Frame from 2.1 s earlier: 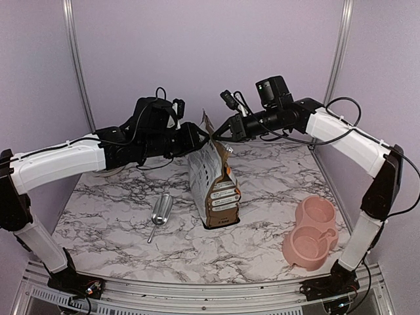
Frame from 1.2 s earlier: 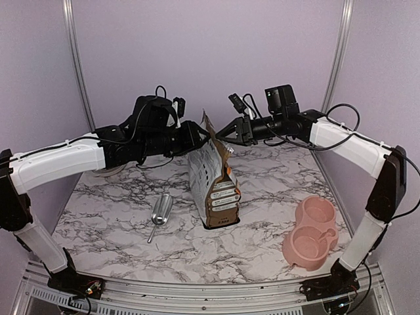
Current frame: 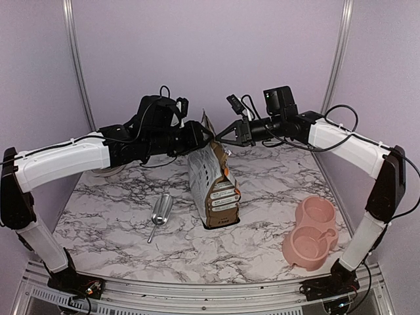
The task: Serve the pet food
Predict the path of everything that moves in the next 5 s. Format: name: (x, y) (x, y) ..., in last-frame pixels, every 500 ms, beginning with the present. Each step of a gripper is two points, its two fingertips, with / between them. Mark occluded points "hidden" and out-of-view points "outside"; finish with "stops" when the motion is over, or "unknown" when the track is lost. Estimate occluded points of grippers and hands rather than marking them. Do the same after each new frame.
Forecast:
robot's left gripper: (203, 140)/(212, 136) (206, 139)/(212, 136) (209, 138)/(211, 137) (210, 138)/(210, 138) (181, 143)/(184, 141) (191, 122)/(203, 116) (196, 132)/(207, 127) stops

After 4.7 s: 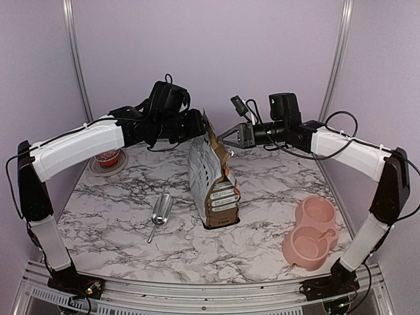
robot's left gripper: (196, 131)/(208, 126) (196, 131)/(208, 126) (196, 126)/(209, 121) (199, 129)/(206, 126) (196, 132)/(206, 129) (184, 146)/(194, 144) (176, 150)/(186, 147) (175, 147)/(185, 144) (179, 143)/(188, 140) (188, 130)/(199, 126) (192, 136)/(203, 133)
robot's right gripper: (218, 141)/(218, 141) (218, 141)/(218, 141) (218, 141)/(218, 141) (218, 141)/(218, 141) (216, 134)/(219, 134) (208, 121)/(215, 122) (204, 120)/(214, 121) (205, 122)/(213, 123) (208, 134)/(214, 134) (210, 141)/(216, 141) (208, 133)/(214, 133)

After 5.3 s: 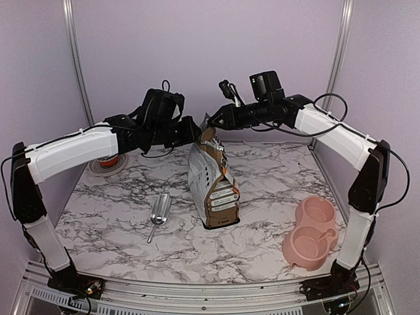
brown and white pet food bag: (213, 178) (213, 178) (213, 178) (213, 178) (213, 177) (213, 177) (213, 177) (214, 177) (210, 172) (206, 168) (205, 167)
robot's left gripper: (195, 134)/(200, 132) (200, 133)/(200, 133) (204, 132)/(204, 132) (205, 132)/(205, 132) (200, 135)/(200, 134) (200, 134)/(200, 134) (200, 134)/(200, 134) (200, 134)/(200, 134) (198, 129)/(198, 129) (189, 122)/(189, 122) (186, 104)/(201, 103)
robot's right gripper: (208, 124)/(214, 124) (210, 115)/(220, 116) (204, 128)/(216, 129) (203, 125)/(213, 128) (214, 127)/(224, 129) (211, 114)/(222, 116) (209, 124)/(218, 125) (216, 127)/(217, 127) (218, 119)/(218, 119) (221, 112)/(222, 112) (226, 88)/(238, 87)

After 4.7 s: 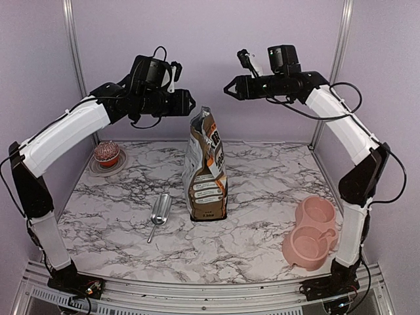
brown and white pet food bag: (205, 167) (205, 167) (205, 167) (205, 167) (205, 167) (206, 168) (206, 171) (206, 177) (211, 182) stops
robot's left gripper: (182, 106)/(195, 106) (189, 122)/(201, 122) (183, 124)/(199, 123) (178, 117)/(193, 116) (189, 125)/(198, 124) (199, 126)/(199, 126) (199, 125)/(199, 125) (203, 130)/(203, 130) (211, 135)/(211, 135) (212, 136)/(212, 136) (207, 134)/(207, 134)
robot's right gripper: (224, 92)/(234, 91) (222, 93)/(234, 93) (215, 101)/(228, 101) (214, 107)/(227, 106) (215, 117)/(228, 116) (216, 119)/(229, 118) (204, 101)/(216, 102) (207, 117)/(221, 120) (207, 125)/(218, 127) (212, 125)/(223, 126) (229, 127)/(241, 127)

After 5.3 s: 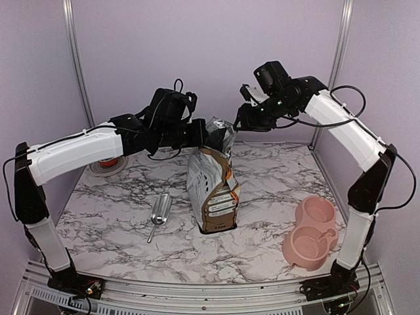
robot's left gripper: (207, 134)/(207, 134) (204, 134)/(204, 134) (204, 134)/(204, 134) (204, 135)/(204, 135) (205, 135)/(205, 135) (204, 135)/(204, 135) (204, 135)/(204, 135) (205, 135)/(205, 135) (205, 135)/(205, 135) (201, 128)/(212, 125) (200, 135)/(212, 133)
robot's right gripper: (236, 128)/(247, 129) (248, 128)/(259, 128) (241, 114)/(251, 115) (228, 115)/(239, 116) (205, 135)/(217, 135) (206, 146)/(217, 145) (220, 147)/(227, 146) (221, 136)/(235, 136) (214, 141)/(222, 141) (216, 140)/(217, 140) (216, 141)/(217, 141)

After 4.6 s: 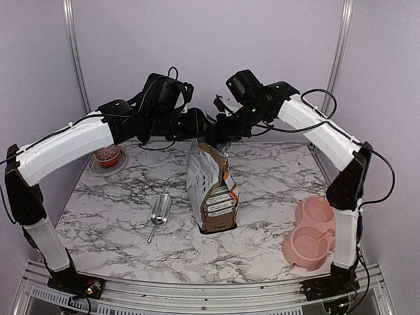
brown and white pet food bag: (212, 180) (212, 180) (212, 180) (212, 180) (212, 180) (211, 174) (201, 158) (204, 161) stops
robot's left gripper: (200, 130)/(211, 127) (202, 138)/(213, 136) (185, 134)/(201, 133) (186, 136)/(202, 134) (202, 140)/(202, 140) (192, 130)/(192, 130) (173, 105)/(186, 108) (176, 96)/(196, 102) (188, 108)/(201, 117) (193, 110)/(201, 117) (197, 116)/(197, 116)
robot's right gripper: (216, 140)/(217, 140) (216, 141)/(217, 141) (217, 140)/(218, 140) (217, 139)/(218, 139) (218, 139)/(219, 139) (221, 130)/(221, 130) (221, 122)/(221, 122) (220, 126)/(220, 126) stops

